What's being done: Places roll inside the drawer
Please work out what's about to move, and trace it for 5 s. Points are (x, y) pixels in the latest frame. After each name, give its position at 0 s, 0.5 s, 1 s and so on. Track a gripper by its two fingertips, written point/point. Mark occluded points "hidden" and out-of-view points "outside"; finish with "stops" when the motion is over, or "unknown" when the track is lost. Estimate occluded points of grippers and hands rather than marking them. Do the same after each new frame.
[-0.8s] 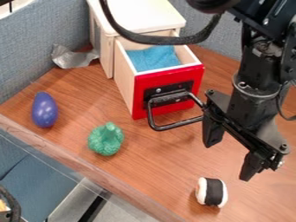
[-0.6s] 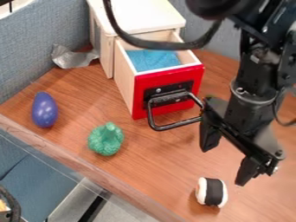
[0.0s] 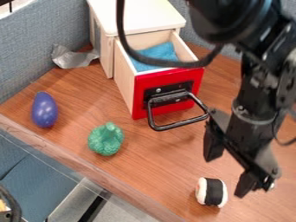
toy sushi roll: (211, 192) (211, 192) (212, 192) (214, 196) (214, 196) (234, 169) (253, 117) (225, 70) (185, 34) (160, 28) (152, 39)
black robot gripper: (211, 159)/(239, 196) (211, 171)/(234, 209) (210, 176)/(232, 215) (211, 175)/(232, 213) (213, 180)/(226, 204) (232, 158)/(245, 175) (248, 107)/(263, 123) (220, 61)/(235, 73) (180, 27)/(193, 35) (154, 21)/(167, 29) (145, 31)/(161, 39)

